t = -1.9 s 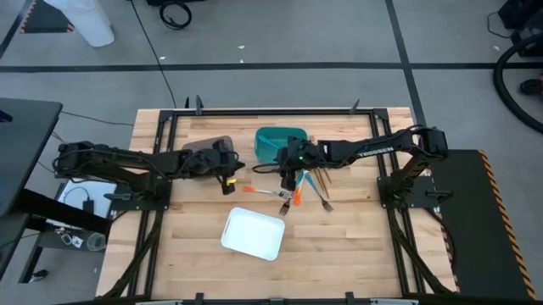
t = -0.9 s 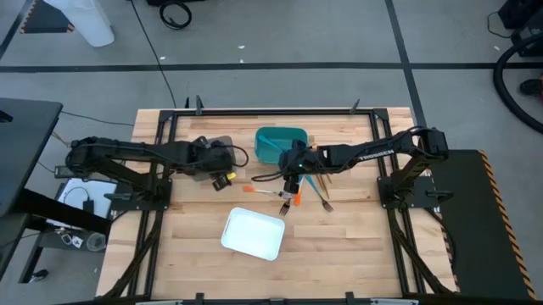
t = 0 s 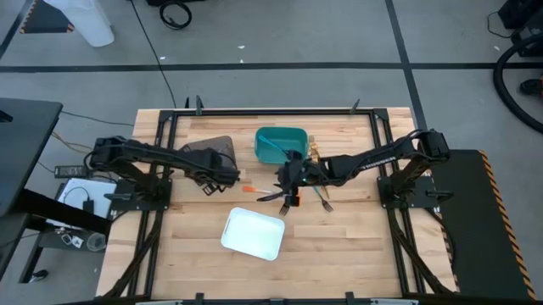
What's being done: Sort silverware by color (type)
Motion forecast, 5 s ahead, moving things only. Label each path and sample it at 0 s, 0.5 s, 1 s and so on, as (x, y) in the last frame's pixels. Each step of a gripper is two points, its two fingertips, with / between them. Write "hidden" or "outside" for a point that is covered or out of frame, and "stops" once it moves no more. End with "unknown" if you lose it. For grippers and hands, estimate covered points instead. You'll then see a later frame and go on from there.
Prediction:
grey plastic container: (210, 158) (210, 158) (210, 158) (210, 158) (212, 158) (219, 158) (227, 157) (233, 155) (233, 153) stops
robot's left gripper: (192, 166)/(197, 172) (191, 168)/(196, 174) (192, 168)/(198, 174) (194, 169)/(197, 171) (198, 167)/(198, 167) (209, 167)/(210, 167) (217, 164)/(217, 165) (219, 163)/(219, 163) (226, 161)/(226, 162) (234, 164)/(235, 164) (239, 158)/(239, 159)
robot's right gripper: (274, 184)/(275, 174) (274, 189)/(275, 179) (274, 190)/(274, 180) (274, 191)/(274, 180) (274, 191)/(274, 181) (274, 191)/(273, 181) (266, 181)/(265, 171) (265, 173)/(264, 164) (262, 171)/(260, 162) stops

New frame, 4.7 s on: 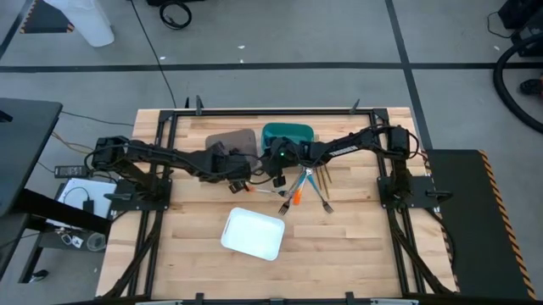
robot's left gripper: (235, 163)/(235, 164) (241, 158)/(242, 158) (246, 150)/(246, 151) (247, 150)/(249, 152) (241, 146)/(245, 154) (229, 146)/(232, 153) (229, 158)/(233, 166) (235, 177)/(237, 186) stops
robot's right gripper: (259, 170)/(258, 161) (260, 170)/(258, 161) (259, 170)/(257, 161) (258, 168)/(256, 159) (258, 169)/(256, 160) (260, 168)/(259, 159) (269, 172)/(268, 163) (274, 192)/(273, 182) (282, 193)/(282, 184) (285, 193)/(285, 184) (289, 189)/(290, 180)

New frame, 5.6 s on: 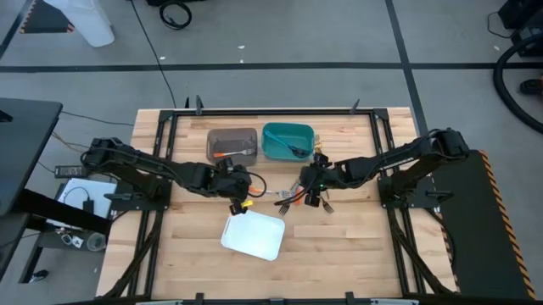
robot's left gripper: (244, 181)/(247, 190) (252, 180)/(254, 189) (264, 184)/(265, 193) (271, 187)/(271, 195) (273, 188)/(274, 196) (271, 188)/(272, 196) (273, 190)/(273, 198) (272, 188)/(273, 196) stops
robot's right gripper: (300, 184)/(303, 175) (304, 186)/(306, 177) (302, 193)/(304, 184) (294, 195)/(297, 186) stops

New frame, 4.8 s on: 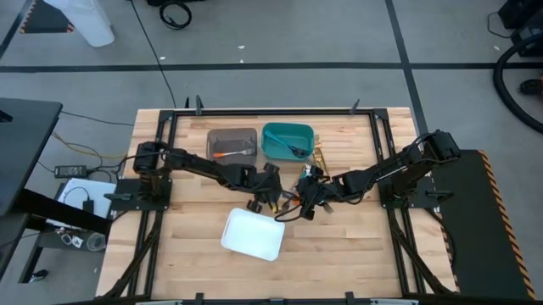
orange-handled fork: (266, 191) (266, 191) (266, 191) (262, 187) (256, 182) hidden hidden (234, 147) (234, 149) stops
robot's left gripper: (275, 187)/(272, 194) (272, 186)/(271, 193) (272, 189)/(271, 195) (265, 190)/(265, 191) (254, 182)/(254, 183) (244, 163)/(244, 163) (237, 148)/(237, 149) (237, 138)/(237, 139) (237, 141)/(238, 142) (235, 145)/(236, 146) (239, 141)/(242, 146)

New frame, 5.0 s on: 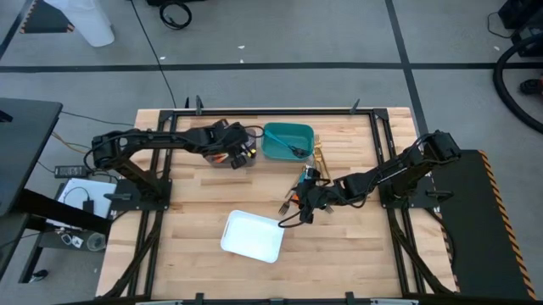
robot's left gripper: (239, 141)/(242, 146) (250, 158)/(251, 164) (247, 165)/(249, 172) (243, 167)/(245, 173) (245, 170)/(246, 176) (253, 180)/(254, 187) (257, 180)/(258, 187) (256, 178)/(257, 185) (258, 172)/(259, 183) (256, 170)/(256, 180) (259, 175)/(259, 185)
robot's right gripper: (290, 199)/(292, 190) (299, 202)/(300, 192) (313, 197)/(316, 189) (323, 182)/(328, 175) (325, 166)/(331, 159) (324, 163)/(330, 157) (326, 165)/(332, 160) (329, 163)/(329, 162) (333, 155)/(334, 155) (329, 155)/(329, 155) (317, 165)/(318, 165)

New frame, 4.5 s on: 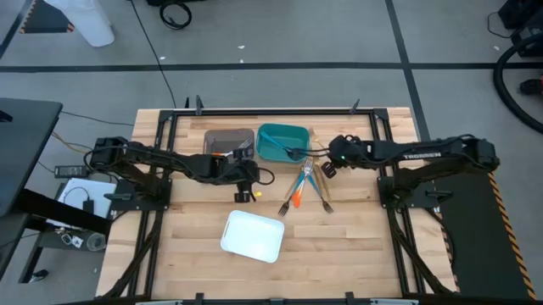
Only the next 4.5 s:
gold fork: (326, 149) (312, 159) (299, 168) (285, 178) (267, 194) (248, 211) (247, 221) (247, 224) (243, 221) (247, 227)
robot's left gripper: (256, 170)/(256, 180) (259, 175)/(259, 185) (246, 179)/(245, 189) (234, 181)/(233, 191) (222, 186)/(221, 196) (213, 196)/(213, 205) stops
robot's right gripper: (329, 155)/(329, 155) (317, 165)/(318, 165) (301, 174)/(302, 173) (288, 182)/(288, 181) (271, 190)/(271, 189) (255, 217)/(255, 216) (258, 232)/(258, 231) (258, 233)/(259, 232) (251, 231)/(252, 230) (257, 236)/(257, 235)

